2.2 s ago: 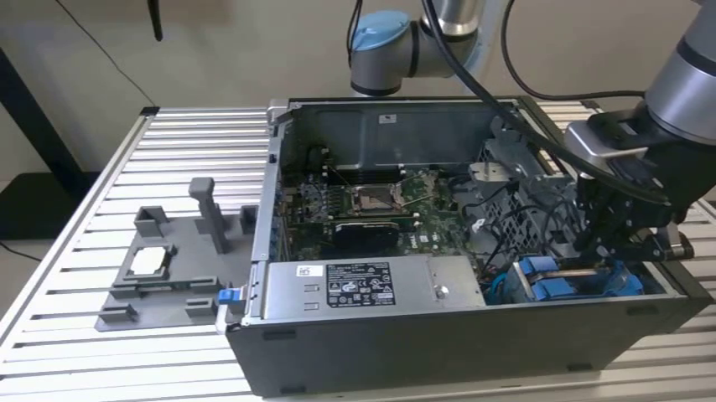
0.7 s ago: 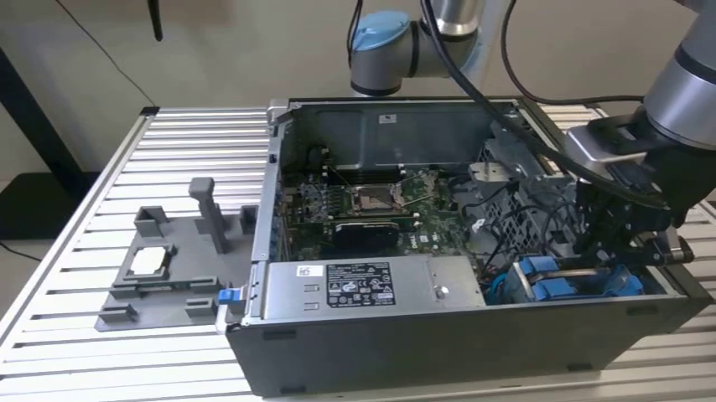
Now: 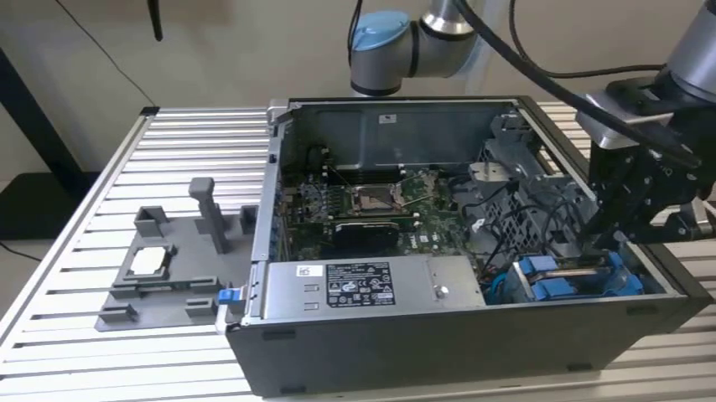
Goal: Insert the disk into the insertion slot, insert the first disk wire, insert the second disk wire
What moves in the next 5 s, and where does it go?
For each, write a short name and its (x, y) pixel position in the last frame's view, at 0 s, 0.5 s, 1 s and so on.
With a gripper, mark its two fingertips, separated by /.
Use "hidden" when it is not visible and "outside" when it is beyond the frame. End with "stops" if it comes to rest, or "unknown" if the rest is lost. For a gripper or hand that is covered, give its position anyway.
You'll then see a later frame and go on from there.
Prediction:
gripper: (596, 231)/(605, 245) (603, 220)/(613, 233) (606, 214)/(616, 227) (606, 214)/(616, 227) (606, 213)/(616, 226) (601, 207)/(611, 220) (593, 197)/(602, 209) (585, 187)/(594, 199) (577, 177)/(585, 188) (569, 167)/(577, 177) (565, 164)/(573, 174)

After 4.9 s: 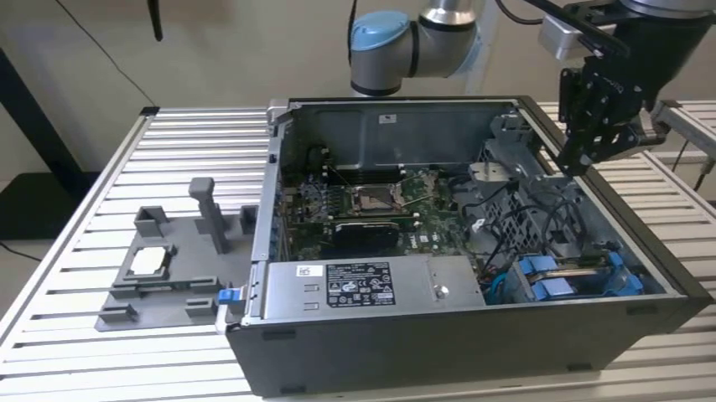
gripper: (566, 164)/(574, 174) (559, 164)/(567, 174) (547, 165)/(554, 175) (541, 167)/(549, 178) (538, 171)/(546, 181) (527, 173)/(535, 183) (514, 173)/(521, 183) (506, 175)/(514, 185) (503, 177)/(511, 187) stops

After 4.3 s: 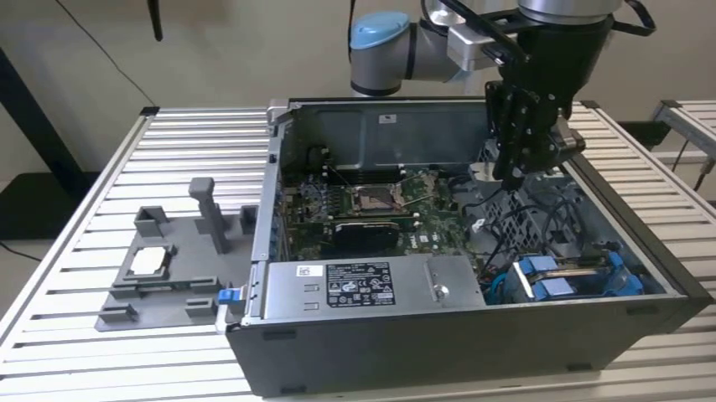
black cable with white tag: (478, 210) (478, 210) (479, 209) (480, 209) (481, 209) (483, 210) (487, 212) (491, 214) (496, 216) (500, 217) (505, 217)
gripper: (503, 178)/(511, 188) (503, 180)/(511, 190) (505, 184)/(508, 188) (505, 185)/(508, 189) (506, 186)/(509, 190) (512, 192)/(515, 196) (519, 199)/(522, 203) (526, 207)/(529, 211) (533, 215)/(537, 219) (541, 224)/(544, 229) (549, 234)/(553, 238)

